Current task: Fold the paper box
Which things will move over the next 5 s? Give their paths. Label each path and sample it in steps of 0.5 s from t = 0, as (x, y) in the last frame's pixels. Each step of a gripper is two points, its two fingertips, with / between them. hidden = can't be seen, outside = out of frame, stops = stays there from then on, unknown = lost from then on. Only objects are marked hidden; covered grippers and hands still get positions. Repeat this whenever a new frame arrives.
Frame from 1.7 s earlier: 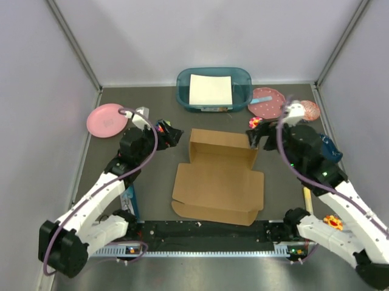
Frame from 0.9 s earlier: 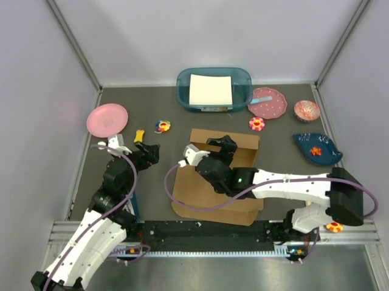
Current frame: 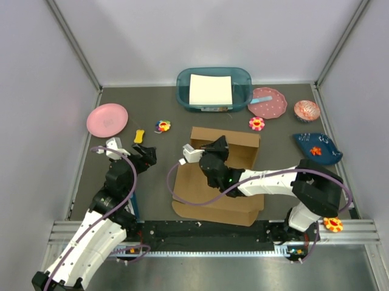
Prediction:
brown cardboard box: (219, 176) (216, 140) (214, 112) (213, 120) (212, 127) (209, 132) stops
robot's left gripper: (139, 155)/(154, 147) (126, 146)/(141, 136) (121, 139)/(137, 128) (121, 139)/(136, 129) (131, 147)/(146, 138) (130, 148)/(145, 139) (127, 148)/(144, 137) (129, 129)/(149, 122) (131, 134)/(148, 131) (133, 136)/(149, 134) (135, 136)/(146, 134)
robot's right gripper: (223, 136)/(223, 136) (236, 116)/(236, 116) (269, 122)/(269, 122) (252, 161)/(252, 161) (240, 177)/(240, 177) (228, 165)/(235, 178) (225, 155)/(243, 163) (238, 144)/(260, 143) (241, 141)/(263, 136) (243, 137)/(266, 134) (245, 136)/(268, 133)

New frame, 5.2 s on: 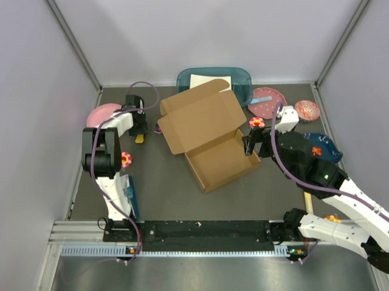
brown cardboard box: (208, 134) (208, 134) (208, 134) (208, 134) (208, 134) (208, 134) (208, 134) (208, 135) (210, 137) (213, 138) (216, 138)
yellow bone-shaped toy: (140, 136) (121, 127) hidden (219, 156) (222, 156) (222, 156) (222, 156) (221, 156) (218, 161) (210, 164) (209, 163)
robot's left gripper: (138, 135)/(144, 134) (117, 125)/(124, 123) (176, 104)/(184, 106) (219, 150)/(225, 154) (216, 141)/(230, 150) (179, 163)/(195, 160) (183, 170)/(197, 160) (181, 174)/(191, 170) (177, 170)/(185, 170) (165, 161)/(178, 162) (169, 160)/(183, 160)
robot's right gripper: (244, 136)/(267, 133) (242, 138)/(265, 134) (248, 137)/(270, 134) (254, 135)/(277, 134) (255, 135)/(279, 134) (254, 134)/(278, 136) (252, 135)/(275, 137) (252, 137)/(276, 139) (251, 140)/(274, 141) (250, 139)/(274, 140) (262, 122)/(282, 131)

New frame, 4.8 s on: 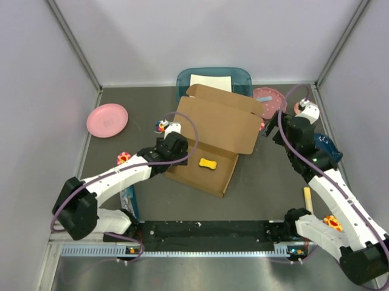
brown cardboard box: (215, 139) (218, 138) (218, 138) (218, 139) (218, 139) (217, 139) (217, 139) (215, 139) (213, 141) (212, 144) (214, 147)
yellow bone-shaped toy: (208, 164) (211, 162) (215, 164) (218, 164) (218, 164) (218, 164) (218, 164) (217, 164) (215, 166) (215, 170) (218, 174)
robot's left gripper: (168, 156)/(183, 157) (173, 159)/(186, 158) (174, 165)/(189, 163) (149, 138)/(162, 132) (149, 110)/(159, 106) (156, 113)/(165, 110) (157, 115)/(167, 112) (165, 116)/(174, 114) (172, 116)/(179, 115) (178, 118)/(178, 118) (180, 124)/(180, 124)
robot's right gripper: (267, 124)/(287, 132) (255, 130)/(274, 138) (264, 125)/(282, 135) (261, 122)/(276, 130) (254, 115)/(266, 121) (255, 117)/(259, 118) (255, 118)/(256, 118) (254, 116)/(254, 116) (250, 118)/(250, 118) (249, 119)/(249, 119) (250, 122)/(250, 122)

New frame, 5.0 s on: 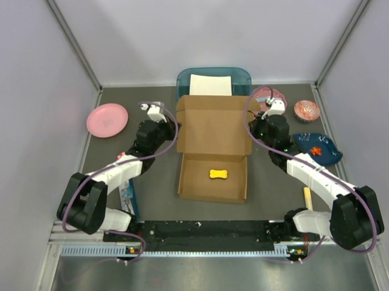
brown cardboard box: (215, 147) (216, 152) (216, 157) (215, 163) (216, 158) (213, 138) (213, 139) (214, 147) (215, 154) stops
yellow bone-shaped toy: (218, 174) (219, 178) (219, 182) (219, 188) (219, 182) (216, 163) (217, 164) (219, 172) (219, 180) stops
robot's left gripper: (181, 124)/(181, 124) (184, 128)/(184, 128) (184, 135)/(184, 135) (180, 145)/(180, 145) (185, 137)/(185, 137) (180, 119)/(180, 119) (179, 119)/(179, 119) (179, 128)/(179, 128) (180, 133)/(180, 133) stops
robot's right gripper: (250, 123)/(250, 123) (250, 128)/(250, 128) (250, 134)/(250, 134) (251, 143)/(251, 143) (249, 138)/(249, 138) (247, 116)/(247, 116) (244, 117)/(244, 117) (245, 125)/(245, 125) (244, 134)/(250, 134) (248, 123)/(267, 123) (255, 130)/(274, 130)

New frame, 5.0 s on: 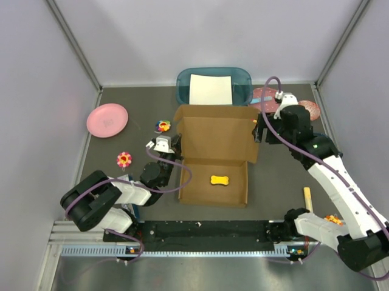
brown cardboard box: (216, 155) (216, 155) (216, 155) (218, 155) (219, 154) (220, 154) (220, 155) (220, 155) (222, 157) (222, 159) (221, 161)
yellow bone-shaped toy: (219, 180) (219, 180) (220, 180) (223, 180) (226, 179) (226, 178) (226, 178) (226, 178) (228, 176) (227, 172) (226, 168)
robot's left gripper: (181, 134)/(181, 134) (181, 134)/(181, 134) (181, 134)/(181, 134) (175, 131)/(178, 132) (162, 119)/(177, 122) (171, 123)/(188, 131) (173, 137)/(186, 142) (183, 137)/(184, 137) (185, 143)/(185, 143) (185, 138)/(185, 138) (190, 142)/(190, 142)
robot's right gripper: (254, 131)/(273, 130) (247, 137)/(261, 136) (252, 138)/(255, 138) (256, 139)/(256, 139) (258, 139)/(258, 139) (259, 138)/(259, 138) (258, 138)/(258, 138) (258, 138)/(258, 138) (258, 140)/(258, 140) (255, 140)/(255, 140) (257, 143)/(257, 143)

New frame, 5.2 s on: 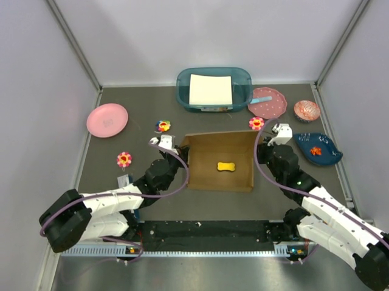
brown cardboard box: (221, 161) (222, 164) (219, 166) (215, 170) (214, 173) (213, 174) (211, 175) (211, 175) (212, 178) (212, 181) (211, 183)
yellow bone-shaped toy: (226, 167) (226, 167) (224, 169) (221, 173) (220, 174) hidden hidden hidden hidden hidden hidden
robot's left gripper: (189, 146)/(189, 146) (187, 149)/(187, 149) (184, 149)/(184, 149) (182, 150)/(182, 150) (184, 152)/(184, 152) (175, 163)/(180, 164) (162, 167)/(169, 168) (133, 163)/(147, 156) (172, 128)/(183, 127) (194, 169)/(202, 171) (192, 168)/(201, 168)
robot's right gripper: (256, 145)/(256, 145) (255, 150)/(255, 150) (256, 161)/(265, 162) (272, 150)/(283, 153) (243, 134)/(253, 133) (230, 160)/(238, 158) (228, 160)/(236, 158) (229, 161)/(235, 159) (232, 167)/(235, 166) (228, 154)/(231, 153) (228, 183)/(232, 183)

